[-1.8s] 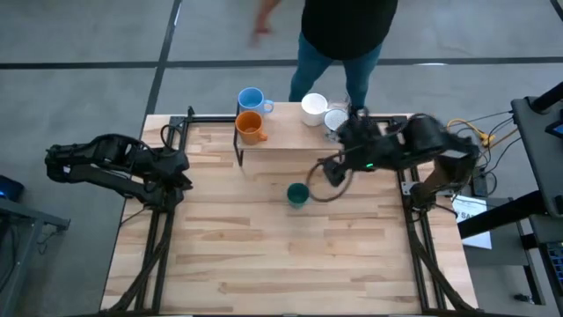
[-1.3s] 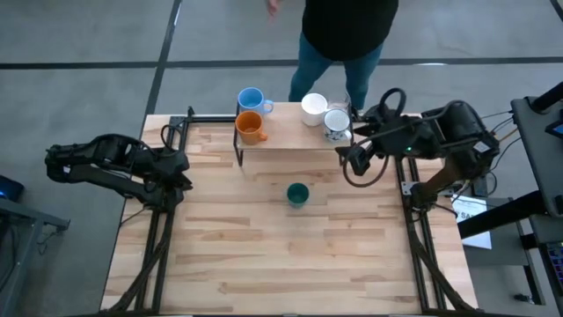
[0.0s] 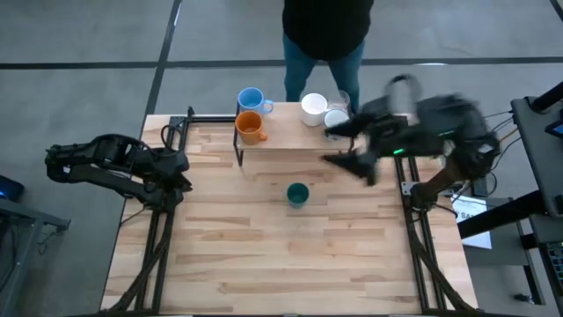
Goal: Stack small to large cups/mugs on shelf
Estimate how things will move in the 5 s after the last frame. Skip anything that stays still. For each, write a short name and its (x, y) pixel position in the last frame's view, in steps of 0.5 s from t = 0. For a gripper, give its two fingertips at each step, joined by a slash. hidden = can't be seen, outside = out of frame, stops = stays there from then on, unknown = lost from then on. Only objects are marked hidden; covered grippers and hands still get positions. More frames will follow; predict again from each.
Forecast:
robot's right gripper: (321, 156)/(324, 132) (405, 107)/(389, 77) (412, 95)/(397, 67) (416, 76)/(392, 68) (425, 60)/(399, 52) (415, 65)/(385, 63) (385, 65)/(370, 66) (401, 76)/(364, 84) (399, 61)/(353, 92) (455, 16)/(387, 50) (458, 0)/(396, 31)

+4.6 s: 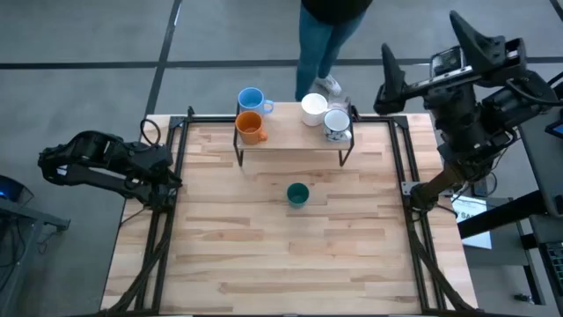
robot's right gripper: (451, 13)/(387, 44) (466, 1)/(399, 31) outside/(409, 27) outside/(471, 2) outside outside/(438, 2) outside/(439, 2) outside outside outside outside

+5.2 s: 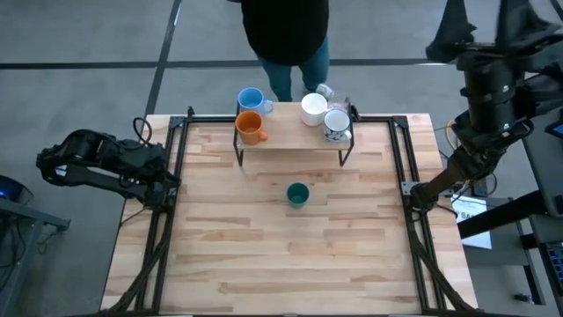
robot's left gripper: (183, 184)/(183, 187) (183, 184)/(183, 187) (182, 184)/(183, 187) (183, 184)/(183, 187) (183, 184)/(184, 187) (187, 183)/(187, 186) (189, 183)/(190, 185) (192, 181)/(192, 184) (197, 173)/(197, 177) (200, 170)/(199, 173) (200, 170)/(199, 173)
robot's right gripper: outside outside (347, 68)/(380, 42) (358, 113)/(386, 96) (389, 123)/(408, 114) (381, 144)/(396, 138) (373, 161)/(391, 153) (352, 192)/(365, 182) (349, 193)/(363, 182) (349, 189)/(362, 179) (350, 184)/(365, 173)

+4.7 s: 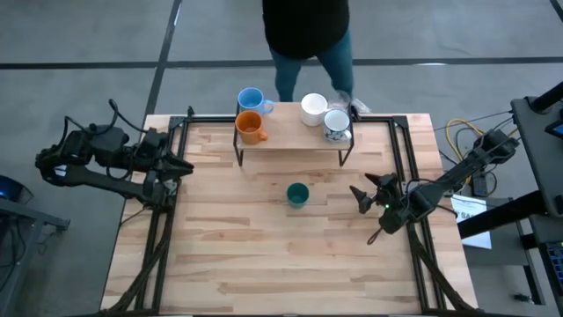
robot's right gripper: (350, 186)/(364, 174) (349, 188)/(364, 176) (338, 205)/(349, 188) (326, 211)/(334, 194) (316, 213)/(323, 195) (313, 213)/(320, 195) (309, 213)/(315, 195) (303, 210)/(309, 192) (299, 209)/(305, 191) (294, 210)/(300, 192) (288, 212)/(293, 194)

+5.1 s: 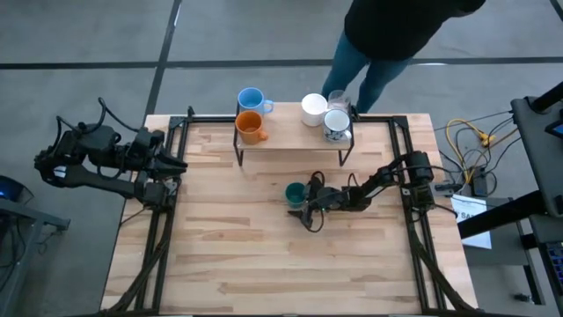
dark green cup: (296, 195) (296, 194) (295, 193) (295, 192) (295, 192) (291, 193) (287, 191) (284, 180) (282, 164) (285, 148) (292, 136)
robot's right gripper: (287, 212)/(293, 193) (287, 206)/(293, 189) (286, 206)/(292, 189) (287, 204)/(291, 191) (287, 204)/(291, 191) (285, 206)/(289, 192) (281, 204)/(284, 190) (278, 190)/(282, 175) (276, 177)/(282, 162) (276, 157)/(285, 144) (281, 147)/(293, 137)

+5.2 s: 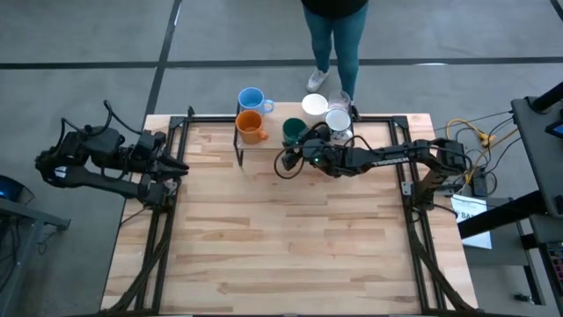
dark green cup: (295, 132) (295, 131) (293, 130) (292, 129) (291, 126) (291, 124) (289, 125) (286, 127) stops

